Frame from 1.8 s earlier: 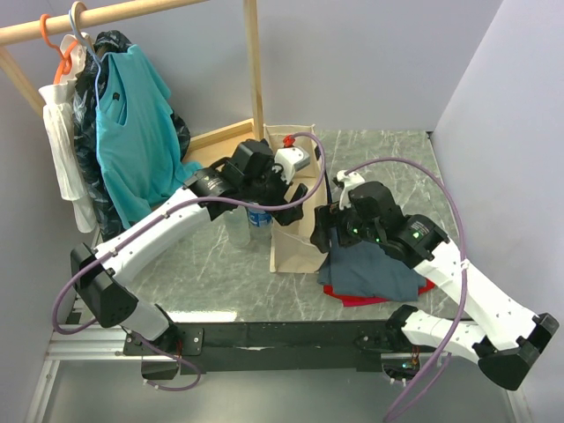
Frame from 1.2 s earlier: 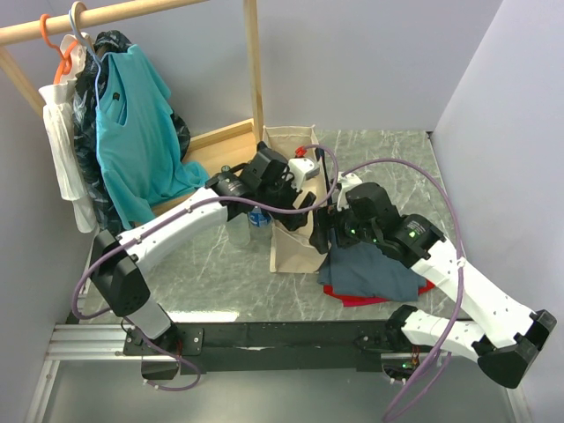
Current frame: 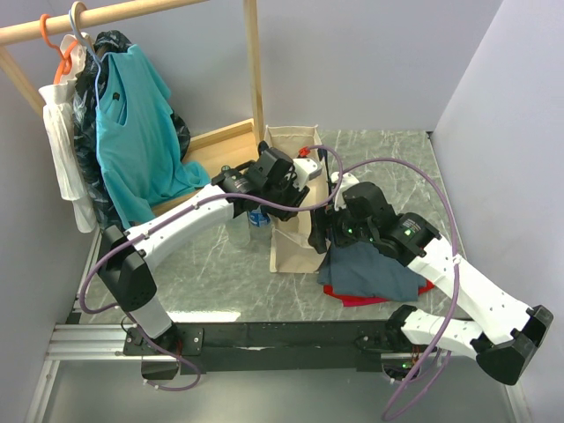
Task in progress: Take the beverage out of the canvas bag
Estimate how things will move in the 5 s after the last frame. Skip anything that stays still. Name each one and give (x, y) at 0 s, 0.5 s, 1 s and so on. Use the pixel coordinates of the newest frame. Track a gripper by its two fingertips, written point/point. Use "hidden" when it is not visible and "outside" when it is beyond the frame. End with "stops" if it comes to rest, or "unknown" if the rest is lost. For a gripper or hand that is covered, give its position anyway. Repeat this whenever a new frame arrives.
robot's left gripper: (289, 207)/(296, 214) (289, 205)/(296, 212) (290, 200)/(297, 206) (291, 187)/(299, 194) (296, 186)/(304, 193) (301, 190)/(308, 196) (301, 186)/(312, 195) (300, 185)/(311, 195) (299, 189)/(308, 197) (299, 190)/(306, 196) (296, 190)/(303, 196)
robot's right gripper: (310, 241)/(338, 229) (311, 239)/(340, 228) (312, 238)/(341, 227) (312, 237)/(342, 226) (312, 236)/(342, 225) (313, 236)/(342, 225) (313, 236)/(343, 225) (313, 236)/(343, 225) (313, 236)/(342, 225) (312, 236)/(342, 225) (319, 228)/(350, 218)

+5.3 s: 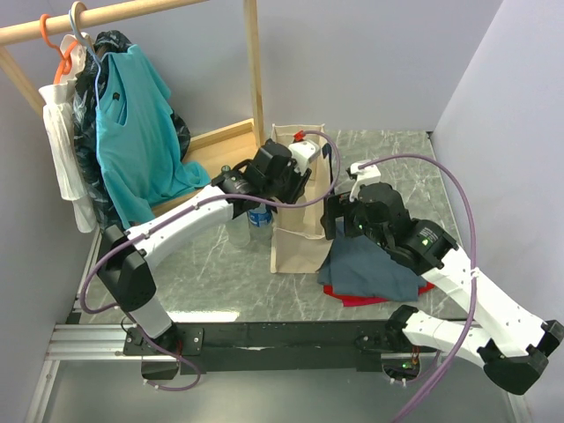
clear plastic bottle with blue cap: hidden hidden hidden (283, 179) (278, 174) (264, 170) (249, 166) (222, 167) (202, 175) (196, 182) (196, 188)
robot's left gripper: (295, 185)/(303, 192) (297, 173)/(305, 180) (287, 155)/(297, 162) (275, 148)/(285, 154) (272, 143)/(282, 149) (268, 132)/(278, 139) (238, 126)/(251, 132) (200, 124)/(214, 128) (188, 138)/(201, 141) (178, 148)/(192, 148) (179, 154)/(191, 154)
robot's right gripper: (322, 219)/(355, 210) (321, 216)/(353, 207) (320, 215)/(353, 206) (316, 212)/(349, 203) (316, 212)/(348, 203) (315, 212)/(347, 203) (314, 209)/(346, 199) (312, 209)/(344, 200) (310, 210)/(341, 199) stops

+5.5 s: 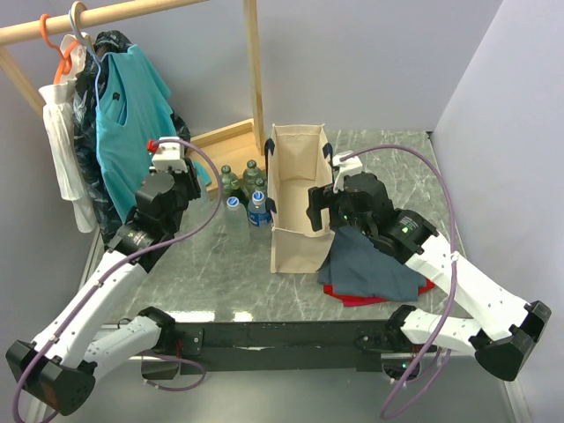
clear plastic bottle with blue cap: (196, 194) (201, 200) (205, 206) (210, 207) (212, 208) stops
robot's left gripper: (183, 168)/(194, 168) (189, 179)/(199, 179) (192, 183)/(202, 182) (196, 182)/(206, 181) (197, 182)/(207, 182) (199, 182)/(209, 182) (200, 182)/(209, 181) (201, 181)/(213, 180) (201, 171)/(218, 170) (201, 172)/(219, 171) (199, 161)/(223, 161)
robot's right gripper: (308, 211)/(339, 200) (310, 205)/(342, 194) (309, 206)/(341, 195) (308, 206)/(339, 196) (308, 205)/(339, 195) (306, 204)/(338, 194) (307, 204)/(338, 193) (307, 204)/(338, 193) (307, 203)/(339, 193) (308, 202)/(340, 192) (312, 198)/(344, 189)

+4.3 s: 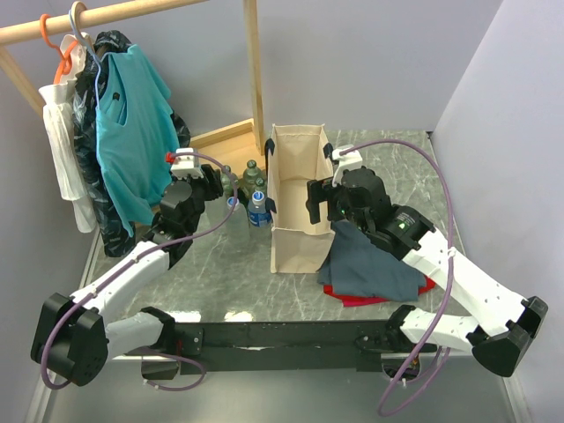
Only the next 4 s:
robot's left gripper: (201, 171)/(219, 170) (198, 167)/(220, 166) (202, 151)/(230, 153) (206, 143)/(237, 148) (215, 137)/(245, 145) (224, 140)/(252, 150) (225, 141)/(254, 150) (219, 139)/(249, 148) (213, 138)/(244, 147)
robot's right gripper: (307, 203)/(339, 193) (310, 200)/(342, 191) (315, 194)/(348, 186) (319, 189)/(354, 181) (329, 182)/(365, 177) (341, 174)/(379, 171) (373, 161)/(410, 168) (376, 170)/(411, 178) (377, 174)/(411, 182)

